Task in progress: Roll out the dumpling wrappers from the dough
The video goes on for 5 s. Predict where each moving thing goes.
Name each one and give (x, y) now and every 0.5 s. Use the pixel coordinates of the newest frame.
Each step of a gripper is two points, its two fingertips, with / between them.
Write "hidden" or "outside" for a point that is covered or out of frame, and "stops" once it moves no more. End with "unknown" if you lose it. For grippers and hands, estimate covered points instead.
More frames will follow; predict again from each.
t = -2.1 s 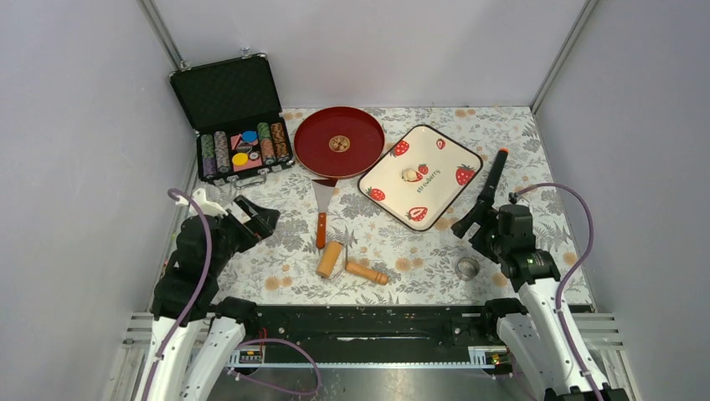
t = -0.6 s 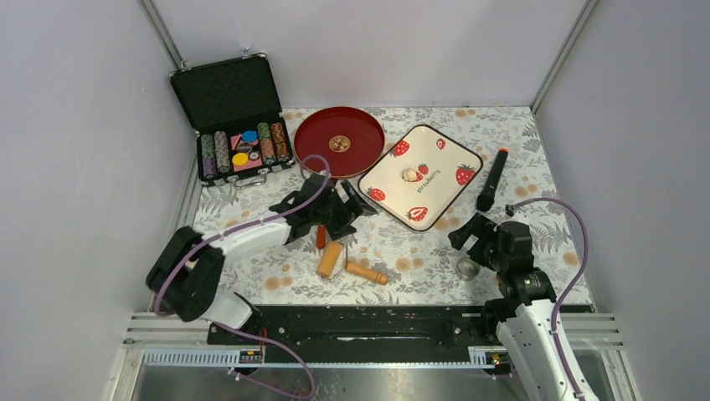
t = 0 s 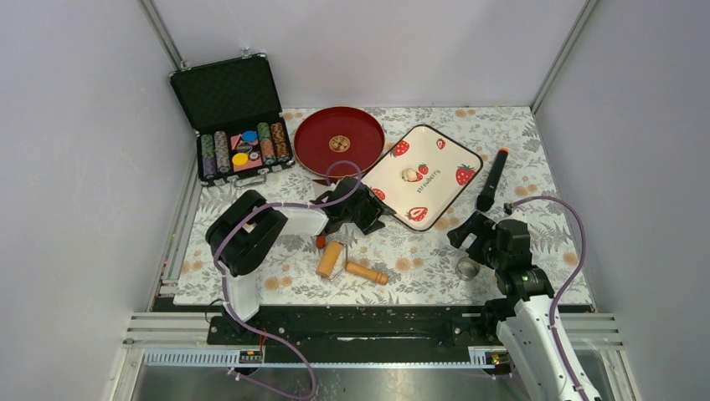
strawberry-print tray: (420, 177) (420, 177) (417, 180) (411, 187) (409, 196) (409, 208) (410, 220) stops
small pale dough ball: (409, 174) (409, 174) (406, 177) (399, 183) (397, 192) (399, 203) (401, 212) stops
black microphone with orange tip: (493, 181) (493, 181) (493, 181) (493, 181) (493, 181) (498, 182) (515, 185) (532, 188) (547, 191) (560, 193) (567, 196)
robot's left gripper: (384, 223)/(394, 211) (389, 218)/(394, 210) (390, 212)/(391, 211) (379, 221)/(380, 220) (374, 232)/(375, 231) (374, 241)/(375, 240) (357, 241)/(358, 240) (353, 235)/(354, 235) (353, 235)/(354, 235) (345, 233)/(362, 228) (332, 210)/(353, 208)
robot's right gripper: (449, 233)/(473, 247) (448, 233)/(472, 246) (448, 233)/(472, 246) (452, 222)/(477, 234) (453, 217)/(479, 230) (451, 219)/(476, 231) (448, 222)/(473, 234) (444, 225)/(469, 237) (441, 230)/(466, 241) stops

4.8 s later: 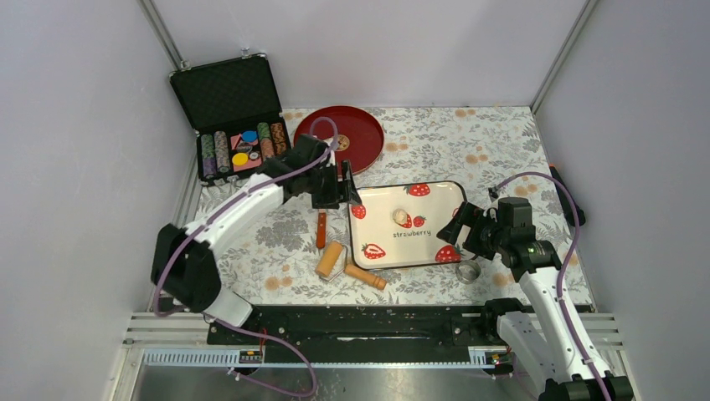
wooden dough roller: (347, 267) (347, 267) (347, 267) (347, 268) (346, 258) (345, 246) (340, 252) (343, 262) stops
robot's left gripper: (340, 206)/(360, 202) (323, 247)/(343, 251) (330, 270)/(342, 277) (332, 273)/(341, 280) (336, 277)/(337, 277) (333, 259)/(334, 259) (331, 266)/(332, 266) (334, 277)/(335, 277) stops
robot's right gripper: (438, 234)/(463, 244) (437, 237)/(461, 247) (436, 239)/(461, 249) (436, 239)/(461, 249) (435, 239)/(460, 250) (434, 236)/(458, 248) (409, 234)/(429, 245) (360, 254)/(379, 260) (344, 263)/(361, 268) (341, 262)/(353, 266) (345, 267)/(352, 269)

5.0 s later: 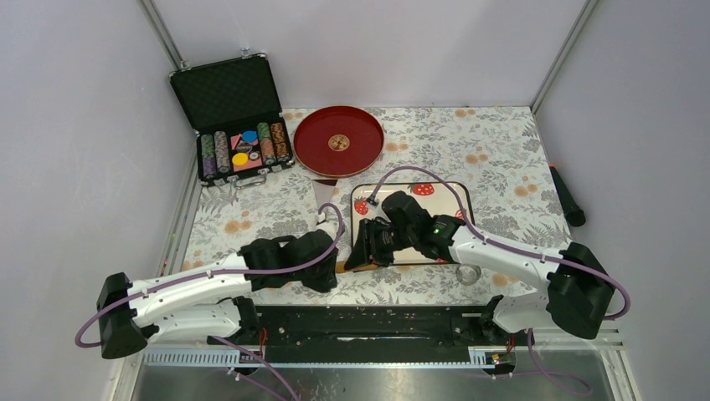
strawberry-print tray: (413, 224) (413, 224) (413, 224) (413, 224) (414, 224) (406, 227) (397, 234) (389, 251) (400, 258) (412, 250) (419, 244)
small pale dough ball: hidden hidden hidden (402, 214) (402, 214) hidden hidden (377, 241) (389, 248) (399, 242) (404, 236)
wooden dough roller: (345, 266) (348, 266) (384, 245) (409, 241) (410, 240) (407, 234) (404, 228) (405, 226) (407, 228) (411, 226) (414, 224)
metal ring cutter: (468, 271) (468, 271) (468, 271) (468, 271) (468, 271) (468, 271) (469, 272) (471, 274) (479, 274) (491, 273) (498, 273)
robot's left gripper: (335, 282)/(335, 283) (338, 271)/(364, 277) (341, 223)/(362, 213) (336, 237)/(354, 226) (354, 239)/(365, 233) (352, 243)/(354, 242) (341, 257)/(343, 257) (322, 269)/(324, 268) (332, 277)/(334, 277) (351, 267)/(353, 267) (362, 265)/(364, 264)
robot's right gripper: (345, 267)/(352, 269) (351, 266)/(359, 267) (379, 248)/(388, 249) (410, 243)/(420, 245) (411, 240)/(420, 241) (407, 235)/(417, 236) (406, 229)/(416, 229) (408, 228)/(417, 228) (408, 228)/(418, 227) (412, 227)/(422, 226) (414, 219)/(424, 218)

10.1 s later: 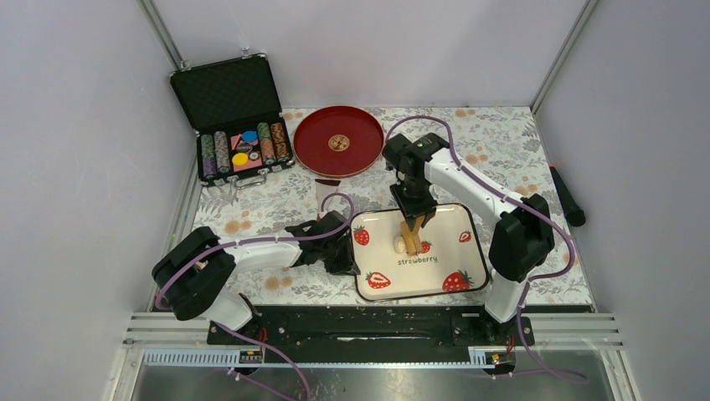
wooden dough roller: (414, 230) (409, 226) (406, 227) (404, 230) (404, 230) (404, 230) (401, 231) (399, 228) (399, 226) (398, 232) (399, 233)
robot's right gripper: (411, 229)/(421, 226) (408, 224)/(417, 221) (404, 225)/(413, 221) (401, 228)/(411, 224) (404, 230)/(413, 226) (406, 232)/(415, 228) (397, 231)/(406, 226) (399, 227)/(409, 223) (397, 222)/(407, 217) (395, 231)/(405, 227) (394, 233)/(404, 228)

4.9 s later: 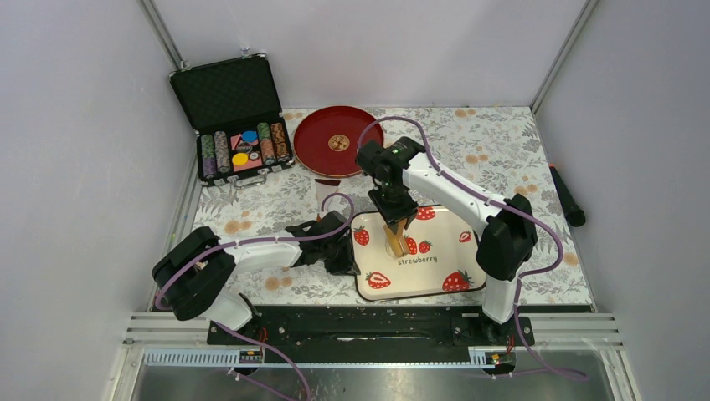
wooden dough roller: (398, 233) (401, 234) (401, 237) (390, 235) (381, 241) (376, 235) (390, 229) (397, 231) stops
robot's right gripper: (395, 232)/(404, 227) (397, 236)/(406, 231) (398, 238)/(408, 233) (385, 233)/(395, 229) (379, 241)/(388, 237) (377, 238)/(386, 233) (389, 226)/(399, 223) (395, 230)/(405, 227) (398, 233)/(408, 230) stops

